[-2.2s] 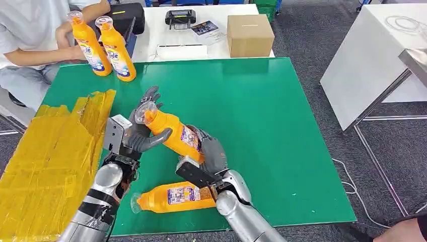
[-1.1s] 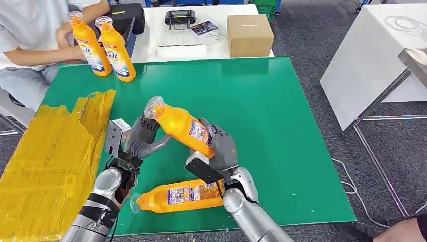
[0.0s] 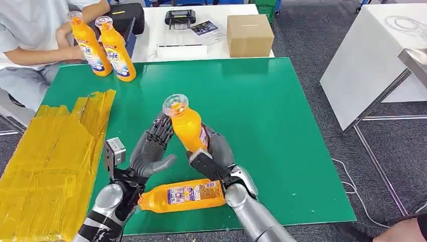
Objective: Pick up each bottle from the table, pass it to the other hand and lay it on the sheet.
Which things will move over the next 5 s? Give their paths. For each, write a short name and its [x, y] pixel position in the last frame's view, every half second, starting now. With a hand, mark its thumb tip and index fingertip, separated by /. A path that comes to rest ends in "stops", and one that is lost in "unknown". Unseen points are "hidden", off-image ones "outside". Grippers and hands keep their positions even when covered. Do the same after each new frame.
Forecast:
orange detergent bottle: [188, 128] [162, 138] [162, 136] [153, 132] [151, 132] [125, 123] [99, 134] [79, 146] [80, 148] stops
left robot hand: [175, 157]/[163, 112] [180, 150]/[165, 103] [181, 149]/[167, 103] [173, 140]/[165, 116] [169, 140]/[161, 120] [143, 122]/[131, 107] [116, 139]/[111, 117] [95, 156]/[98, 130] [94, 163]/[98, 134] [97, 166]/[98, 130] [103, 158]/[91, 120]
right robot hand: [189, 154]/[199, 123] [170, 164]/[173, 130] [168, 161]/[173, 127] [163, 159]/[167, 123] [161, 159]/[163, 120] [158, 172]/[171, 119] [177, 165]/[205, 107] [192, 159]/[231, 98] [195, 157]/[235, 97] [194, 157]/[231, 97] [186, 172]/[204, 114]
human hand on the right: [72, 44]/[68, 55] [72, 44]/[69, 57] [73, 45]/[72, 60] [73, 45]/[75, 61] [73, 45]/[75, 61] [73, 45]/[75, 61] [74, 47]/[78, 62] stops

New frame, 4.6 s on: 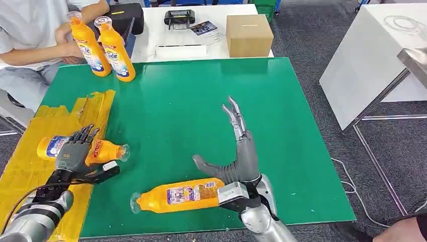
orange detergent bottle: [80, 150] [81, 150] [81, 151] [81, 151] [77, 153] [72, 156] [60, 158] [43, 147] [55, 95] [75, 69] [79, 64]
orange detergent bottle: [180, 197] [180, 197] [180, 197] [180, 197] [181, 195] [183, 193] [186, 187] [191, 176] [195, 171] [201, 171] [205, 170]
left robot hand: [97, 166]/[98, 129] [104, 156]/[89, 118] [112, 147]/[83, 107] [122, 141]/[89, 100] [126, 141]/[93, 100] [128, 143]/[97, 102] [131, 144]/[101, 103] [134, 144]/[104, 102] [134, 144]/[104, 103] [132, 148]/[102, 107] [128, 150]/[97, 110]
right robot hand: [194, 157]/[230, 97] [185, 175]/[198, 118] [178, 192]/[170, 140] [184, 202]/[158, 165] [188, 205]/[162, 171] [191, 207]/[170, 172] [195, 203]/[177, 168] [200, 193]/[183, 159] [202, 189]/[188, 154] [208, 189]/[195, 154] [212, 193]/[198, 157]
human hand on the left: [84, 45]/[91, 54] [84, 45]/[91, 54] [84, 45]/[91, 54] [84, 45]/[91, 54] [75, 78]/[76, 89] [64, 120]/[56, 133] [47, 145]/[34, 159] [28, 132]/[19, 148] [43, 80]/[47, 101] [72, 73]/[83, 94] [75, 56]/[85, 67]

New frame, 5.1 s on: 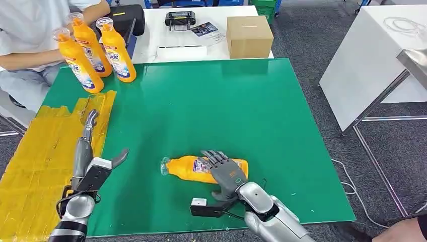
orange detergent bottle: [206, 170] [206, 171] [207, 171] [210, 164] [213, 158] [213, 156] [212, 148] [220, 131] [206, 128] [177, 135] [162, 139]
left robot hand: [127, 150]/[95, 110] [124, 151]/[92, 112] [125, 152]/[93, 112] [128, 151]/[97, 112] [131, 148]/[100, 109] [135, 145]/[105, 106] [150, 162]/[129, 116] [153, 162]/[136, 119] [158, 160]/[144, 119] [166, 157]/[152, 119] [172, 158]/[162, 117]
right robot hand: [213, 194]/[199, 158] [218, 195]/[205, 160] [223, 193]/[213, 156] [230, 181]/[223, 150] [234, 173]/[228, 144] [234, 170]/[229, 142] [235, 171]/[234, 140] [237, 159]/[246, 127] [221, 159]/[233, 127] [194, 167]/[203, 134] [180, 173]/[188, 140]

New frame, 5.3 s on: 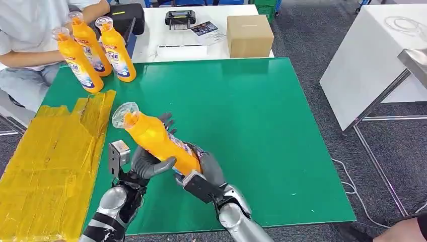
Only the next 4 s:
orange detergent bottle: [160, 141] [155, 140] [152, 139] [115, 124] [86, 137] [57, 150] [58, 156] [67, 161] [72, 164]
left robot hand: [175, 160]/[169, 114] [171, 156]/[167, 114] [169, 154]/[162, 128] [140, 130]/[97, 108] [106, 145]/[84, 120] [72, 159]/[71, 133] [73, 166]/[76, 137] [82, 171]/[86, 139] [88, 174]/[91, 140]
right robot hand: [177, 176]/[185, 143] [171, 178]/[180, 146] [166, 177]/[177, 144] [175, 176]/[193, 124] [192, 169]/[216, 115] [210, 161]/[240, 106] [213, 159]/[244, 103] stops

